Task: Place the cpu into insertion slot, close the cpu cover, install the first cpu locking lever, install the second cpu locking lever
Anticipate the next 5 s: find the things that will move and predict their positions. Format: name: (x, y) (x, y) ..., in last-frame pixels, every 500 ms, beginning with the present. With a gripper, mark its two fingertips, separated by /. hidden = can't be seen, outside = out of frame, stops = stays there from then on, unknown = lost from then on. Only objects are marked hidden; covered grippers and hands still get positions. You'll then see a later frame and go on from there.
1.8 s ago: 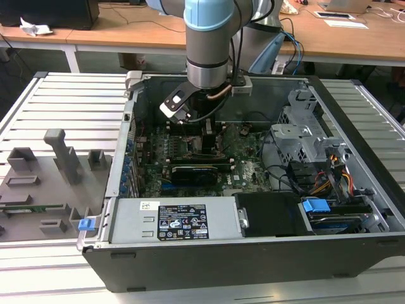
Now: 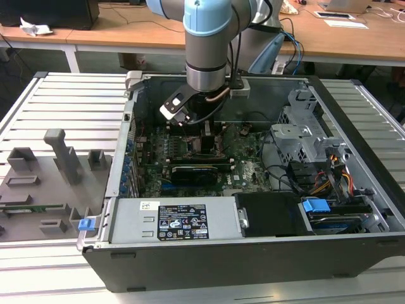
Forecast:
gripper: (205, 154)/(204, 142) (205, 155)/(204, 142) (205, 155)/(204, 141) (205, 156)/(204, 141) (206, 153)/(204, 139) (205, 148)/(205, 142) (205, 144)/(205, 144) (205, 144)/(205, 144) (205, 143)/(205, 143) stops

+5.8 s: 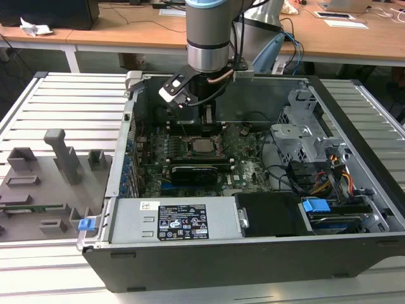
gripper: (206, 138)/(206, 137) (206, 136)/(206, 136) (206, 134)/(206, 133) (207, 130)/(207, 130) (210, 129)/(210, 129) (212, 126)/(212, 126) (215, 126)/(215, 126) (219, 126)/(219, 126) (224, 126)/(224, 126) (227, 126)/(227, 126) (231, 126)/(231, 126)

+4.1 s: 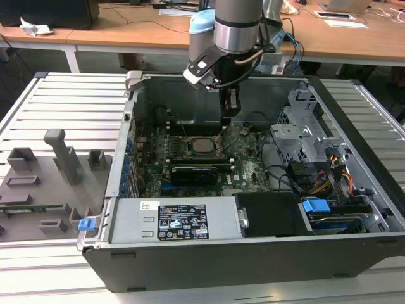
gripper: (225, 126)/(225, 126) (228, 126)/(228, 126) (232, 126)/(232, 126) (237, 126)/(237, 126) (240, 126)/(240, 126) (243, 126)/(243, 126) (245, 126)/(245, 126) (245, 128)/(245, 127) (244, 129)/(244, 129) (242, 133)/(242, 132) (235, 133)/(235, 133)

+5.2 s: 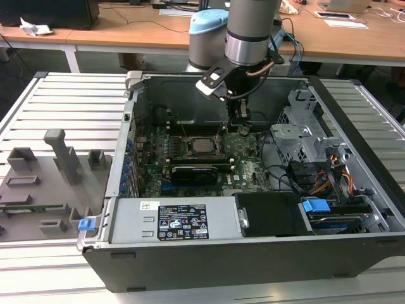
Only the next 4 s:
metal CPU socket cover: (219, 139) (217, 138) (209, 142) (204, 145) stops
gripper: (232, 133)/(232, 133) (226, 133)/(226, 133) (224, 135)/(224, 134) (217, 137)/(217, 137) (212, 137)/(212, 136) (208, 137)/(208, 136) (205, 137)/(205, 136) stops

